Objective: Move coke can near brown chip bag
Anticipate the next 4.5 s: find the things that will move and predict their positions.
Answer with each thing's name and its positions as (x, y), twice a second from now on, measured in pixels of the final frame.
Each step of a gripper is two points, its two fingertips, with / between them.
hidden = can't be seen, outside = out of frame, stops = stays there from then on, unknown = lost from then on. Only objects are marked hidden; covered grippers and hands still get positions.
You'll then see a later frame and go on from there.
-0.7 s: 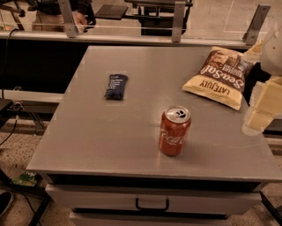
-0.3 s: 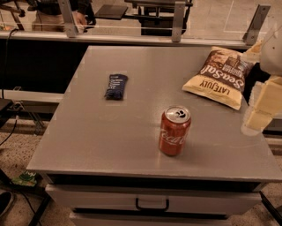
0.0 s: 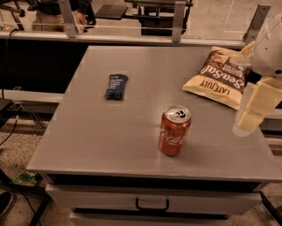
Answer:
red coke can: (175, 131) (175, 131) (175, 131) (175, 131) (177, 121) (182, 103) (189, 94) (196, 93) (198, 94) (198, 94)
robot gripper: (239, 133)/(231, 60) (206, 146)/(196, 74) (187, 147)/(180, 89) (175, 142)/(172, 105) (173, 128)/(172, 101) (177, 108)/(176, 84) (183, 98)/(183, 76) (189, 96)/(190, 75) (195, 102)/(198, 69) (200, 107)/(204, 63)

